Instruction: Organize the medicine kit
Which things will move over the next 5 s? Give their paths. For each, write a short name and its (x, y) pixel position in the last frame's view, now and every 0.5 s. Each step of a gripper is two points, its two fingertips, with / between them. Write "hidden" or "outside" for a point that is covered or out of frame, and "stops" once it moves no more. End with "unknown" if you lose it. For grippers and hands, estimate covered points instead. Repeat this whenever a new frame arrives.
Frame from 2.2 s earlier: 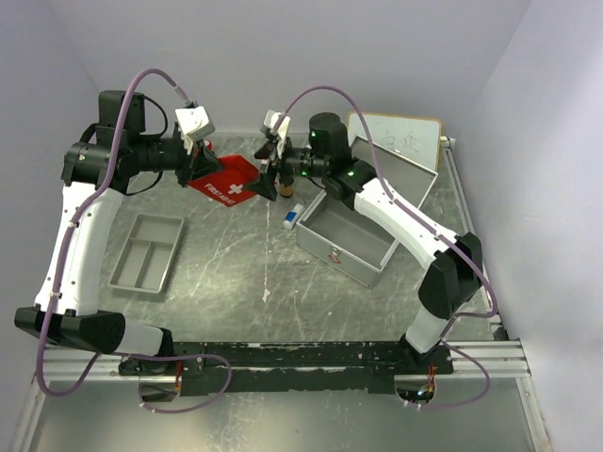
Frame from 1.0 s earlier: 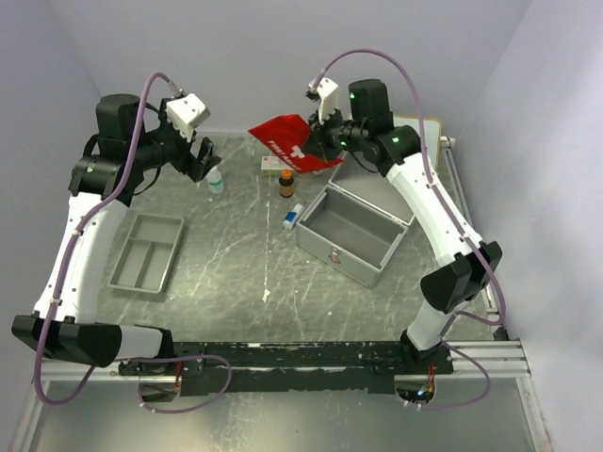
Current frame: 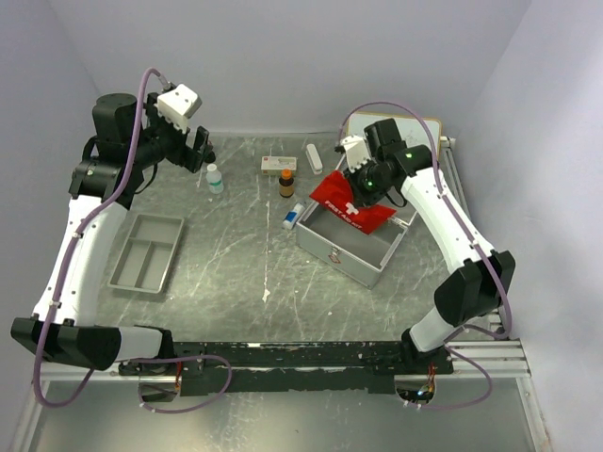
red first aid pouch: (351, 202) (350, 221) (351, 236) (355, 236) stops
grey divided tray: (147, 253) (147, 253) (147, 253) (147, 253) (147, 253) (147, 253) (147, 253) (147, 253) (147, 253) (147, 253) (159, 245)
robot's left gripper: (182, 125)/(211, 146) (184, 125)/(212, 147) (185, 127)/(213, 150) (190, 129)/(216, 152) (184, 136)/(212, 156) (135, 174)/(169, 179) (132, 232)/(161, 230) (144, 245)/(166, 245) (141, 247)/(159, 247) (142, 252)/(157, 253) (151, 255)/(152, 255)
robot's right gripper: (356, 205)/(357, 204) (354, 227)/(354, 226) (349, 241)/(350, 241) (352, 235)/(362, 228) (362, 179)/(378, 172) (336, 161)/(353, 156) (336, 163)/(353, 158) (336, 164)/(351, 158) (344, 163)/(359, 157) (349, 161)/(364, 155) (354, 159)/(367, 153)

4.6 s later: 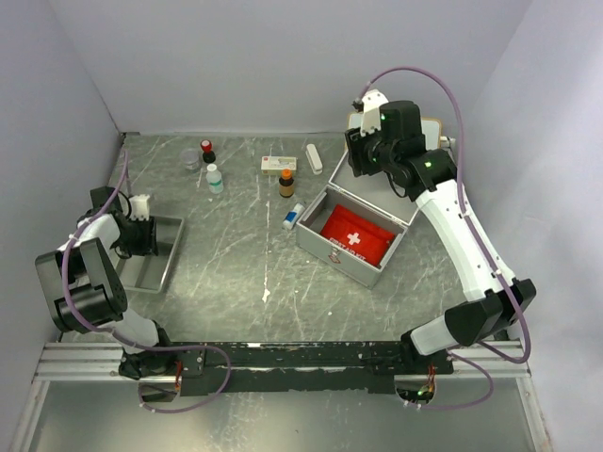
grey divided tray: (147, 253) (164, 242) (181, 231) (203, 227) (218, 255) (229, 277) (233, 273) (236, 266) stops
robot's left gripper: (144, 254)/(156, 254) (151, 254)/(151, 254) (158, 239)/(158, 239) (204, 225)/(204, 225) (228, 245)/(228, 245) (229, 279)/(229, 279) (234, 269)/(234, 269) (236, 248)/(237, 261) (227, 205)/(245, 230) (208, 181)/(235, 197) (199, 177)/(228, 191)
robot's right gripper: (350, 160)/(365, 154) (354, 158)/(368, 153) (355, 157)/(368, 152) (355, 156)/(368, 152) (362, 154)/(375, 151) (369, 156)/(383, 153) (368, 162)/(382, 159) (368, 166)/(387, 162) (374, 202)/(397, 205) (390, 248)/(413, 259) (389, 246)/(406, 261)

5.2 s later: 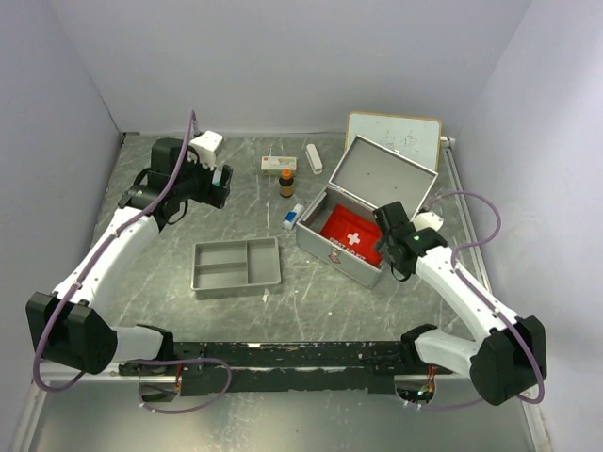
red first aid pouch: (357, 235) (362, 237) (362, 241) (360, 246) (362, 247) stops
grey metal case with lid: (366, 212) (371, 215) (371, 217) (368, 220) (370, 222) stops
robot's left gripper: (198, 177)/(227, 190) (195, 177)/(224, 189) (195, 177)/(223, 189) (197, 178)/(225, 191) (192, 179)/(220, 190) (190, 188)/(218, 196) (196, 194)/(222, 199) (203, 187)/(228, 192) (207, 172)/(231, 176) (208, 177)/(229, 180) (211, 179)/(225, 181)
robot's right gripper: (384, 250)/(401, 264) (393, 258)/(397, 261) (399, 260)/(403, 261) (397, 264)/(401, 265) (396, 270)/(404, 274) (393, 214)/(418, 226) (388, 184)/(423, 199) (379, 178)/(414, 190) stops

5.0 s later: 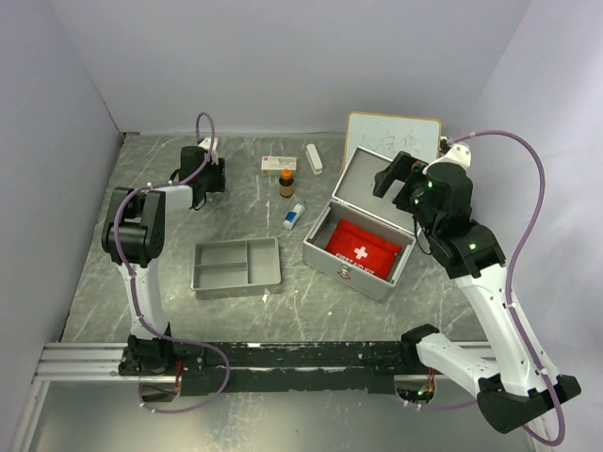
white bottle with green label: hidden (212, 181) (207, 180) hidden hidden (209, 250) (211, 252) (214, 253) stops
robot's left gripper: (211, 179)/(225, 181) (208, 181)/(222, 183) (205, 181)/(217, 186) (207, 199)/(214, 209) (224, 236)/(228, 249) (212, 242)/(215, 256) (208, 247)/(210, 261) (213, 248)/(214, 262) (215, 243)/(217, 263) (243, 181)/(256, 202) (273, 173)/(287, 189)
robot's right gripper: (378, 174)/(413, 187) (376, 173)/(410, 186) (371, 174)/(405, 186) (370, 177)/(404, 189) (372, 177)/(406, 189) (376, 179)/(410, 192) (377, 180)/(410, 193) (378, 182)/(412, 195) (378, 182)/(412, 195) (380, 185)/(414, 198) (385, 191)/(420, 204)

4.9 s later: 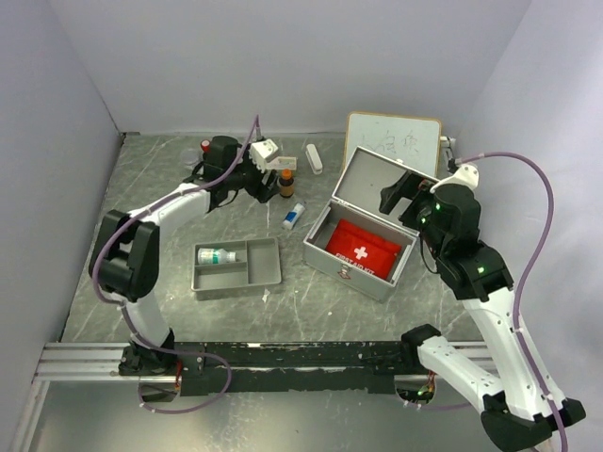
amber bottle with orange cap: (286, 184) (286, 184) (286, 184) (286, 184) (286, 184) (286, 184) hidden hidden hidden hidden (209, 281)
robot's left gripper: (267, 172)/(281, 190) (278, 177)/(293, 191) (286, 174)/(301, 187) (286, 176)/(302, 188) (286, 174)/(302, 184) (290, 179)/(300, 185) (285, 182)/(295, 189) (247, 178)/(254, 190) (213, 238)/(216, 252) (208, 275)/(208, 289) (211, 277)/(211, 291)
robot's right gripper: (385, 190)/(419, 203) (384, 191)/(419, 205) (389, 190)/(424, 204) (393, 193)/(429, 208) (396, 197)/(431, 212) (396, 196)/(431, 213) (397, 197)/(432, 213) (401, 200)/(435, 218) (404, 205)/(436, 223) (407, 206)/(439, 225) (412, 208)/(444, 227)

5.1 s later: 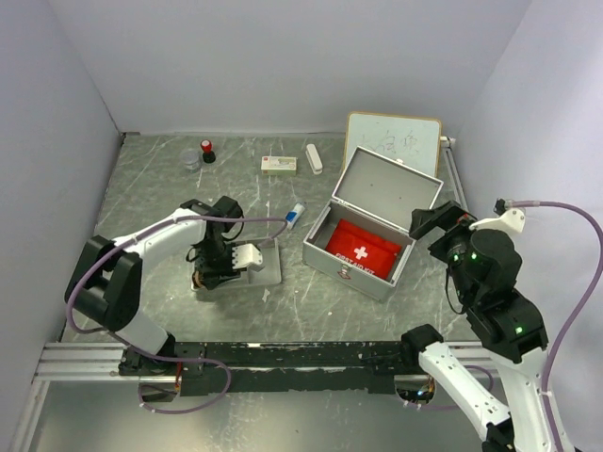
blue and white bandage roll: (294, 216) (294, 216) (294, 216) (294, 216) (294, 216) (294, 216) (296, 218) (296, 218) (289, 227) (275, 244) (269, 251)
robot's left gripper: (212, 274)/(211, 288) (212, 272)/(211, 286) (214, 268)/(212, 286) (231, 227)/(236, 247) (205, 191)/(224, 206) (202, 195)/(223, 206) (202, 196)/(224, 205) (203, 194)/(224, 203) (201, 193)/(222, 202) (195, 198)/(217, 205) (191, 202)/(212, 211)
robot's right gripper: (416, 210)/(448, 229) (420, 212)/(452, 232) (422, 213)/(454, 234) (394, 180)/(431, 196) (288, 153)/(325, 161) (272, 184)/(301, 195) (286, 212)/(310, 220) (293, 217)/(304, 221) (291, 206)/(297, 208) (269, 225)/(275, 225) (263, 253)/(269, 252)

